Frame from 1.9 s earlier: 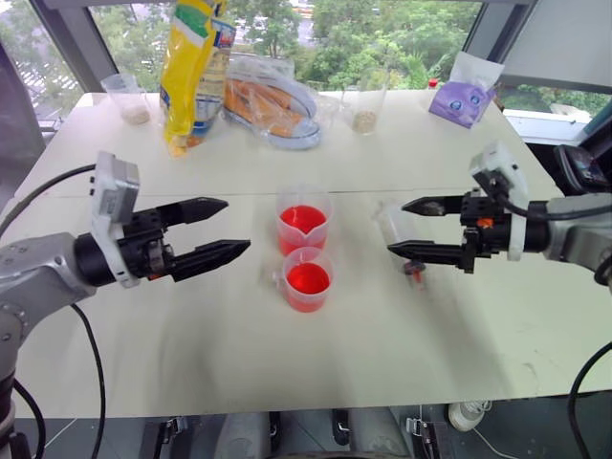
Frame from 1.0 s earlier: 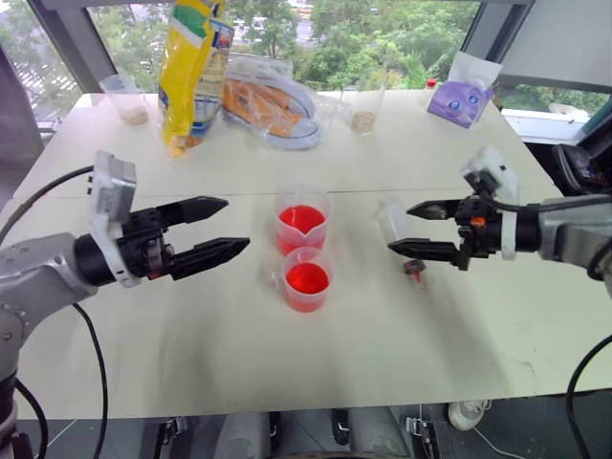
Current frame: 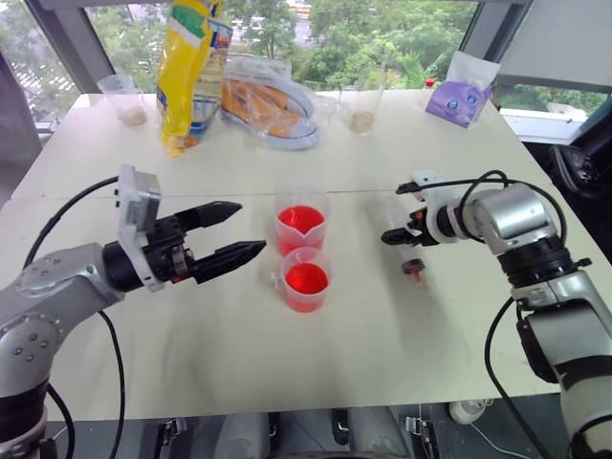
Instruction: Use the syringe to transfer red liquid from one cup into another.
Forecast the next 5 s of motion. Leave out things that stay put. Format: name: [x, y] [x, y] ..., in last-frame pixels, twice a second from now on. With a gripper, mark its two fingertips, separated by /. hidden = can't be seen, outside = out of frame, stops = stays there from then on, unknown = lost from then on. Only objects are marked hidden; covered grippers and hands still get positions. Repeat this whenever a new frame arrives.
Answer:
clear plastic syringe: [402, 238] [403, 213] [350, 165] [312, 141] [306, 163] [301, 180] [302, 180] [302, 180] [302, 175] [301, 174] [297, 169]
left gripper: [243, 206]/[267, 243] [237, 197]/[261, 233] [230, 178]/[255, 215] [231, 165]/[255, 200] [252, 151]/[279, 180] [274, 136]/[301, 158] [279, 138]/[300, 150] [283, 139]/[299, 144] [283, 127]/[299, 133] [281, 125]/[298, 130] [282, 118]/[295, 126]
right gripper: [406, 226]/[381, 238] [403, 209]/[382, 216] [354, 154]/[329, 162] [319, 126]/[291, 136] [312, 152]/[286, 166] [307, 173]/[282, 190] [307, 173]/[282, 191] [307, 173]/[282, 191] [308, 169]/[284, 187] [308, 171]/[284, 189] [305, 173]/[281, 192]

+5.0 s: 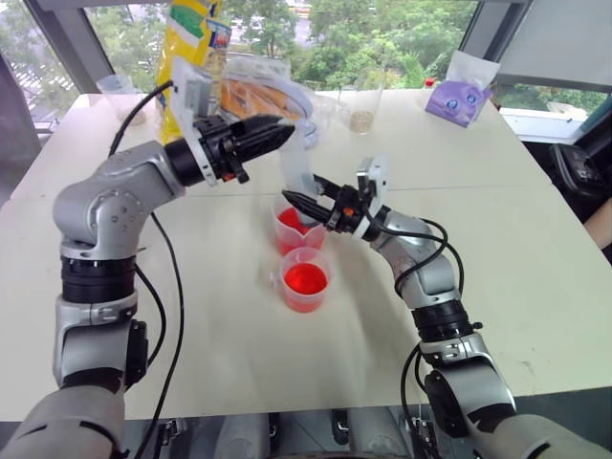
clear plastic syringe: [297, 169] [290, 161] [293, 170] [299, 192] [300, 197] [300, 198] [299, 196] [301, 193] [302, 187] [340, 163] [389, 204]
left gripper: [282, 118]/[295, 126] [253, 122]/[275, 148] [250, 127]/[269, 158] [262, 132]/[273, 169] [269, 135]/[280, 164] [274, 138]/[287, 155] [277, 140]/[291, 150] [280, 142]/[292, 160] [254, 138]/[267, 167] [233, 160]/[249, 193] [237, 186]/[255, 221]
right gripper: [305, 173]/[281, 192] [298, 158]/[272, 175] [301, 161]/[273, 182] [307, 186]/[279, 211] [307, 191]/[280, 217] [306, 191]/[279, 218] [304, 187]/[277, 212] [306, 180]/[278, 203] [308, 172]/[278, 194] [345, 154]/[317, 165] [391, 194]/[367, 200]

